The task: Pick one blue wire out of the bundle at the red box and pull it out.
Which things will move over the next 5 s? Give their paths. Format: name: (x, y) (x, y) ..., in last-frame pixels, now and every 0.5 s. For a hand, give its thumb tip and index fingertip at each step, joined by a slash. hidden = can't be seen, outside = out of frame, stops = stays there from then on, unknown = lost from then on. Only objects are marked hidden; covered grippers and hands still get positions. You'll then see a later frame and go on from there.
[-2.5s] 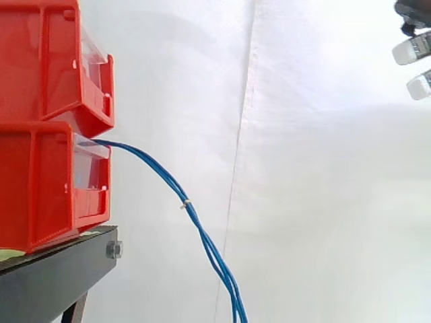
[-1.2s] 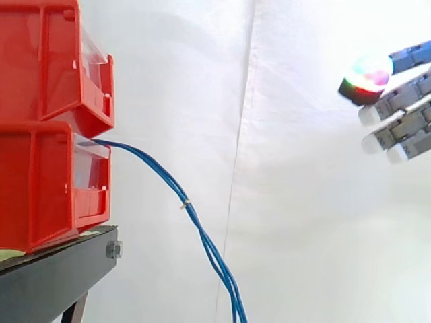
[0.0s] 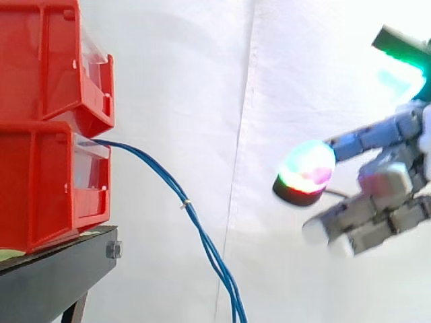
bundle of blue wires: (188, 205) (180, 207) (171, 208) (167, 209) (173, 208) (180, 207) (178, 206) (184, 207) stops
five-fingered robot hand: (380, 75)/(291, 176) (339, 111)/(249, 212) (297, 147)/(208, 247) (270, 169)/(180, 268) (266, 173)/(175, 266) (260, 173)/(166, 261) (251, 170)/(150, 256) (228, 178)/(132, 258) (224, 178)/(135, 248) (221, 177)/(137, 239) (218, 177)/(139, 230)

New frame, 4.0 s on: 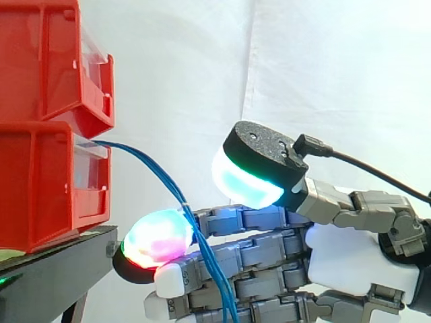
bundle of blue wires: (185, 207) (185, 207) (185, 207) (185, 206) (185, 206) (188, 205) (195, 204) (204, 201) (211, 199) (219, 196) (222, 188)
five-fingered robot hand: (224, 178)/(135, 248) (221, 177)/(137, 239) (218, 177)/(139, 230) (215, 178)/(141, 223) (212, 188)/(140, 223) (215, 183)/(142, 224) (217, 182)/(150, 224) (217, 183)/(159, 221) (215, 185)/(166, 216) (216, 182)/(173, 208) (212, 159)/(167, 196)

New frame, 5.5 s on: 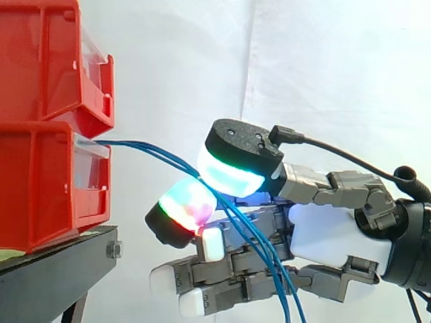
bundle of blue wires: (218, 196) (224, 190) (230, 185) (238, 178) (244, 172) (244, 174) (244, 176) (242, 178) (241, 178) (237, 181) (237, 182)
five-fingered robot hand: (209, 174)/(172, 206) (209, 166)/(174, 197) (210, 160)/(178, 189) (216, 153)/(187, 181) (219, 145)/(193, 173) (219, 144)/(193, 175) (219, 143)/(194, 176) (219, 151)/(194, 177) (219, 151)/(194, 176) (221, 160)/(190, 178) (223, 165)/(190, 179)

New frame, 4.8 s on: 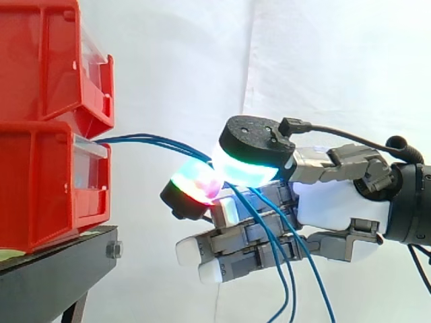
bundle of blue wires: (234, 183) (241, 179) (244, 178) (242, 179) (241, 180) (236, 182) (230, 188) (229, 189) (228, 191) (229, 196) (235, 197)
five-fingered robot hand: (224, 170)/(187, 180) (222, 157)/(195, 179) (221, 152)/(201, 179) (221, 155)/(201, 180) (220, 157)/(199, 181) (220, 162)/(196, 184) (220, 173)/(191, 188) (220, 173)/(191, 189) (221, 177)/(192, 194) (229, 189)/(201, 208) (237, 190)/(210, 213)

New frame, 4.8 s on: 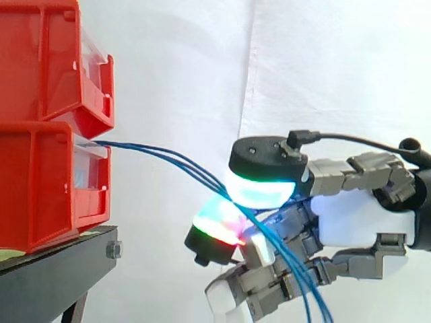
bundle of blue wires: (232, 200) (239, 191) (246, 183) (252, 176) (251, 177) (251, 177) (247, 179) (246, 184) (246, 180) (249, 178) (252, 176)
five-fingered robot hand: (236, 195)/(209, 218) (239, 183)/(211, 205) (241, 170)/(212, 193) (243, 160)/(213, 183) (241, 162)/(213, 183) (239, 162)/(211, 185) (237, 164)/(210, 187) (240, 171)/(214, 194) (240, 164)/(216, 192) (242, 132)/(217, 189) (243, 147)/(219, 186)

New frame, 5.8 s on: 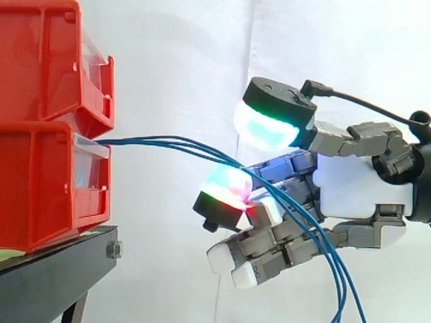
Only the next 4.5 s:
bundle of blue wires: (253, 175) (257, 171) (260, 168) (256, 170) (253, 173) (256, 171) (262, 168) (266, 165) (267, 164) (263, 164)
five-fingered robot hand: (245, 131)/(219, 186) (248, 144)/(219, 176) (249, 151)/(219, 171) (246, 153)/(218, 175) (246, 159)/(218, 178) (251, 139)/(218, 177) (254, 146)/(222, 172) (252, 147)/(227, 168) (246, 142)/(230, 167) (248, 146)/(227, 167)

